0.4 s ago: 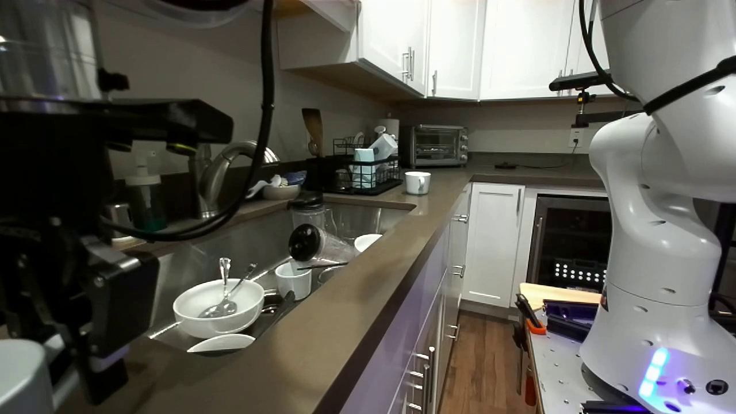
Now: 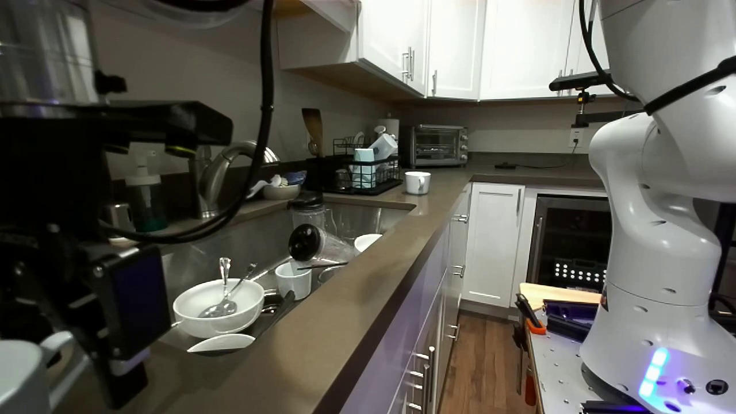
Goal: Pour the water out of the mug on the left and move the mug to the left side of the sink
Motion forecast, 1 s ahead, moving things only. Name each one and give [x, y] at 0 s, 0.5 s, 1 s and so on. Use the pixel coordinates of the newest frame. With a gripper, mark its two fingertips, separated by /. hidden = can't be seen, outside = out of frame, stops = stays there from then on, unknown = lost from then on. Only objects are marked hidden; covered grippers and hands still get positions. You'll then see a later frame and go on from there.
gripper: [46, 370]/[124, 394] [68, 301]/[149, 331] [142, 229]/[202, 253]

